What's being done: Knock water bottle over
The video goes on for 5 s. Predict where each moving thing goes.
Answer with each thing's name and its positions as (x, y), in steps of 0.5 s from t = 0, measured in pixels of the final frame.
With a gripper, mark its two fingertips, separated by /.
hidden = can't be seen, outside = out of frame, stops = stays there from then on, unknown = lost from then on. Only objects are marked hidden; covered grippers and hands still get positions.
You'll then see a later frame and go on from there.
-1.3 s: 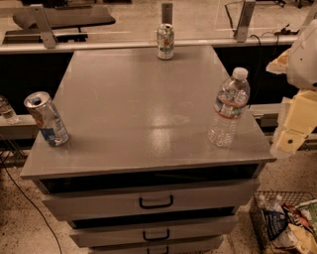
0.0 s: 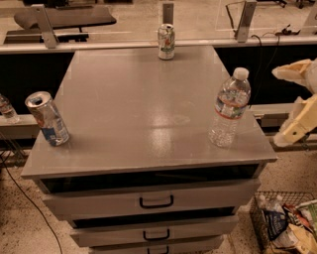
clear plastic water bottle: (229, 109) (229, 109) (226, 105) (217, 96) (199, 88) (181, 102) (178, 115) (179, 115) (180, 116) (181, 124) (180, 122)
robot gripper with yellow fingers: (277, 142)/(273, 72) (257, 147)/(250, 85) (231, 136)/(232, 90) (208, 115)/(216, 85) (192, 104)/(198, 78) (180, 117)/(181, 93) (179, 130)/(178, 106) (180, 130)/(179, 106) (181, 132)/(179, 105) (200, 134)/(189, 85) (225, 125)/(211, 70)

